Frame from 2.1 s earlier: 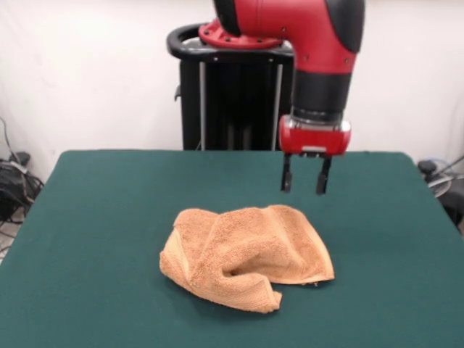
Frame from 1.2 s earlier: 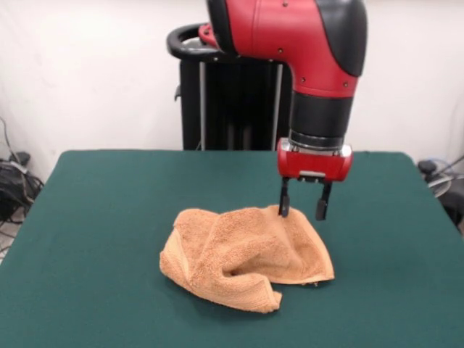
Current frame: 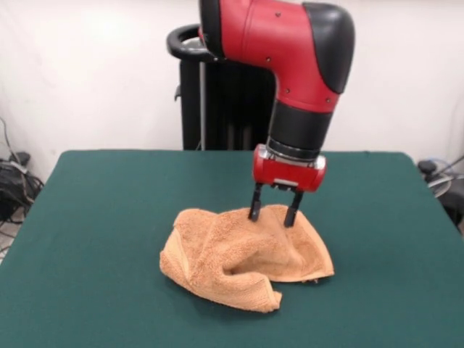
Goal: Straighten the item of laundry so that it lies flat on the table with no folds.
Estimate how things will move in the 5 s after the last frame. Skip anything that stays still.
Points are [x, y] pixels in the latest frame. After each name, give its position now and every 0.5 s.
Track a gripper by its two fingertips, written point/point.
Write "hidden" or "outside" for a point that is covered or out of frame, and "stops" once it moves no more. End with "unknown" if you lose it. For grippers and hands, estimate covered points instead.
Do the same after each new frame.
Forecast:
orange towel: [244, 253] [242, 253] [242, 254] [250, 251] [274, 235] [276, 235] [276, 235] [281, 230] [304, 210] [328, 193] [345, 185]
gripper: [286, 224]/[261, 219] [269, 235]/[246, 232] [272, 238]/[249, 236] [292, 228]/[269, 226] [331, 206]/[309, 205] [330, 213]/[309, 212] [322, 213]/[309, 212] [317, 205]/[317, 205] [342, 178]/[342, 178] [368, 164]/[368, 164] [387, 168]/[382, 168]

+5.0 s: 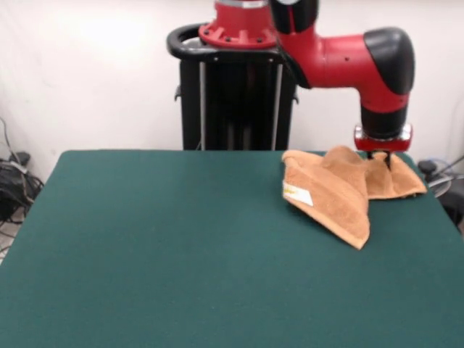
orange towel: [345, 185] [346, 187] [346, 186] [346, 186] [346, 186] [345, 187] [342, 188] [342, 188] [342, 189] [342, 189] [344, 196]
gripper: [387, 168]/[382, 168] [408, 159]/[387, 159] [416, 125]/[395, 124] [416, 142]/[393, 137] [396, 182]/[372, 175] [360, 202]/[338, 194] [341, 216]/[321, 208] [334, 219]/[334, 219] [334, 219]/[334, 219] [334, 219]/[334, 219] [343, 237]/[343, 237]

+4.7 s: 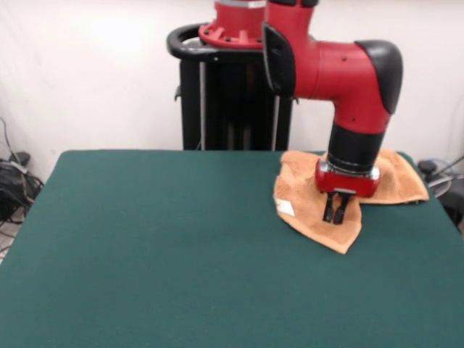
orange towel: [342, 190] [346, 201] [346, 201] [345, 200] [345, 200] [345, 200] [346, 200] stops
gripper: [334, 223]/[334, 223] [345, 241]/[345, 241] [327, 245]/[327, 245] [309, 245]/[309, 245] [314, 213]/[314, 213] [321, 193]/[321, 193] [319, 210]/[319, 210] [337, 227]/[315, 222] [360, 222]/[337, 218] [360, 235]/[337, 230] [360, 245]/[340, 240]

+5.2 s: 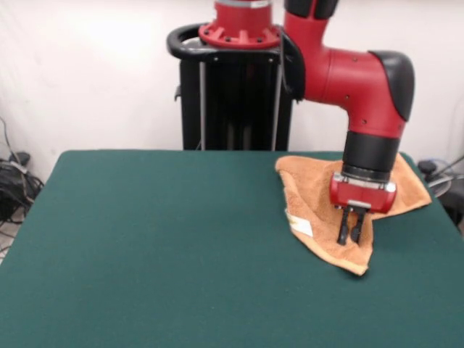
orange towel: [349, 201] [348, 202] [338, 204] [297, 213] [254, 211] [230, 196] [249, 211] [242, 207] stops
gripper: [352, 245]/[348, 244] [346, 244]/[346, 244] [304, 246]/[304, 246] [232, 230]/[232, 230] [187, 197]/[187, 197] [174, 158]/[174, 158] [200, 198]/[200, 198] [204, 188]/[183, 182] [230, 177]/[208, 170] [274, 194]/[251, 188] [281, 224]/[256, 218]

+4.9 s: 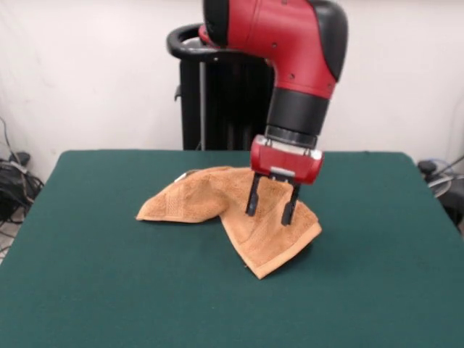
orange towel: [241, 210] [242, 210] [243, 211] [243, 210] [243, 211] [249, 216] [272, 239] [285, 257] [288, 258] [291, 257] [294, 256]
gripper: [282, 220]/[257, 214] [277, 238]/[254, 232] [277, 244]/[258, 240] [276, 245]/[276, 245] [276, 246]/[276, 246] [281, 248]/[281, 248] [321, 283]/[321, 283] [343, 314]/[343, 314] [351, 311]/[338, 309] [370, 297]/[342, 294] [370, 295]/[342, 292]

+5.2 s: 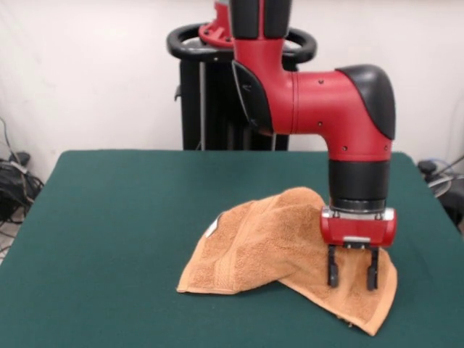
gripper: [370, 290]/[342, 287] [378, 267]/[350, 265] [392, 257]/[361, 255] [372, 245]/[342, 242] [318, 236]/[291, 231] [275, 238]/[251, 232] [268, 245]/[245, 240] [244, 238]/[221, 233] [204, 221]/[179, 214] [197, 222]/[173, 215] [205, 230]/[182, 224]

